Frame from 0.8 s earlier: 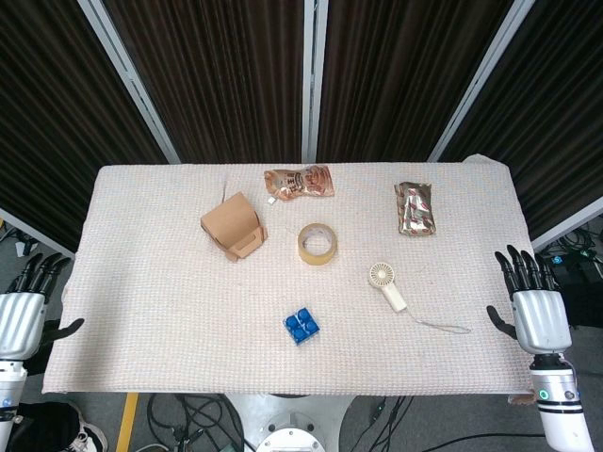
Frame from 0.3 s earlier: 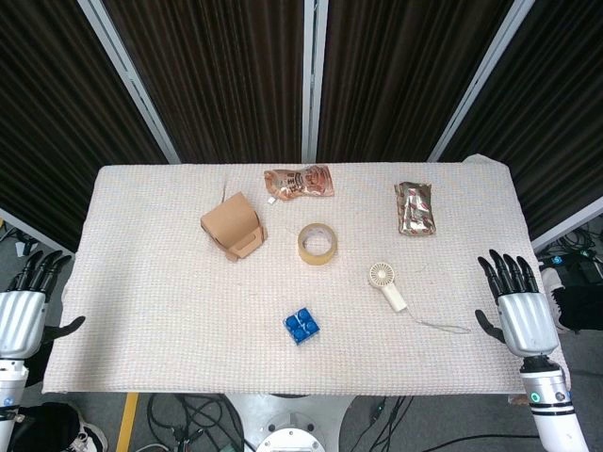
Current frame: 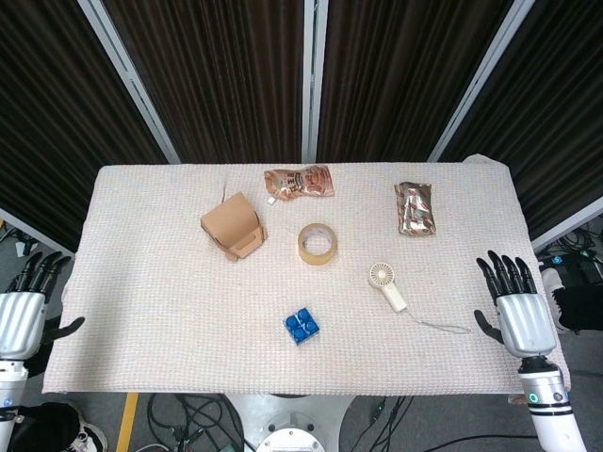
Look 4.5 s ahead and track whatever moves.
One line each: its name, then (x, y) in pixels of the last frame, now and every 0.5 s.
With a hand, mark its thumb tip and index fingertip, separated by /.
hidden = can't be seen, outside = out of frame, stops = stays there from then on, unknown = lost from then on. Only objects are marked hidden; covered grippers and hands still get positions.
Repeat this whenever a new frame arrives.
left robot hand: (82, 319)/(69, 258) (83, 320)/(70, 259) (78, 321)/(64, 260) (73, 322)/(58, 261) (69, 321)/(54, 259) (68, 322)/(53, 260) (67, 322)/(52, 259) (71, 321)/(56, 259) (75, 322)/(61, 260) (74, 323)/(61, 261)
right robot hand: (477, 312)/(479, 260) (484, 303)/(471, 263) (438, 313)/(417, 282) (417, 315)/(397, 290) (413, 312)/(393, 288) (413, 312)/(393, 287) (414, 311)/(394, 286) (438, 304)/(421, 270) (488, 305)/(487, 253) (516, 318)/(535, 257)

